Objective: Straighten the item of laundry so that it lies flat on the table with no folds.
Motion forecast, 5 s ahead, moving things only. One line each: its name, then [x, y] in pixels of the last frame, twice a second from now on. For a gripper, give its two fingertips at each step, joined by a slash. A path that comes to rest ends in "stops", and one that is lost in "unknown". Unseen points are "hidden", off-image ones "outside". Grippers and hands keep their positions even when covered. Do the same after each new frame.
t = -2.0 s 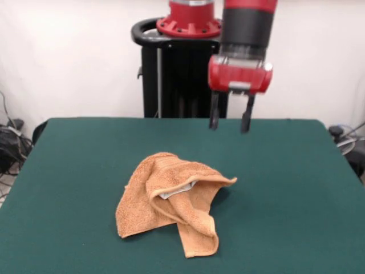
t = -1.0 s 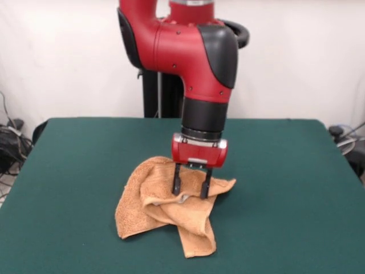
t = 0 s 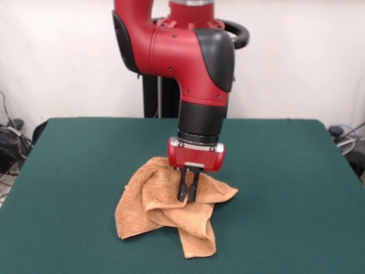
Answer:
orange towel: [172, 203] [174, 199] [187, 185] [202, 152] [192, 117] [155, 94] [135, 92] [161, 105] [171, 106] [152, 88] [96, 64]
gripper: [190, 200]/[190, 200] [201, 181]/[201, 181] [217, 135]/[217, 135] [217, 87]/[217, 87] [191, 45]/[191, 45] [142, 27]/[142, 27] [132, 27]/[132, 27] [171, 42]/[171, 42] [186, 37]/[186, 37] [145, 16]/[145, 16] outside

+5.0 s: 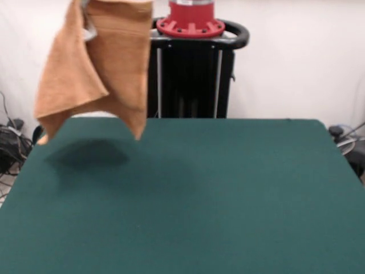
orange towel: [96, 64] [48, 73] [60, 136] [87, 161] [131, 168] [180, 169] [238, 168] [237, 179] stops
gripper: outside outside [50, 74]/[50, 74] [125, 101]/[125, 101] [186, 94]/[186, 94] [237, 94]/[237, 94] [306, 98]/[300, 99] [286, 94]/[265, 94] [236, 93]/[215, 91] [213, 122]/[193, 120] [218, 140]/[199, 139]

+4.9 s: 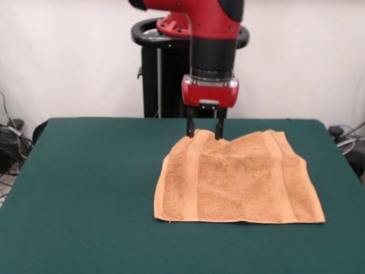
orange towel: [237, 179] [237, 179] [237, 179] [237, 178] [237, 178] [236, 178] [217, 169] [203, 164] stops
gripper: [217, 135]/[198, 134] [219, 151]/[201, 150] [203, 149]/[186, 147] [191, 146]/[175, 145] [191, 150]/[176, 150] [189, 148]/[174, 148] [170, 141]/[155, 139] [146, 137]/[131, 134] [143, 134]/[128, 132] [162, 123]/[146, 121] [198, 136]/[181, 136]

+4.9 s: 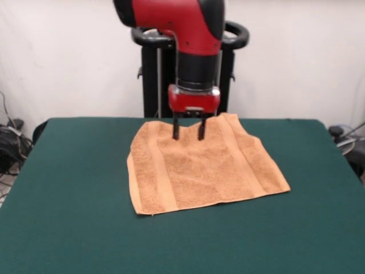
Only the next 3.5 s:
orange towel: [201, 164] [201, 164] [204, 164] [206, 165] [213, 167] [229, 172] [244, 177] [248, 178]
gripper: [198, 136]/[181, 136] [233, 161]/[217, 162] [245, 169]/[229, 169] [246, 171]/[229, 170] [249, 173]/[232, 170] [271, 185]/[254, 181] [285, 192]/[267, 187] [299, 188]/[280, 183]

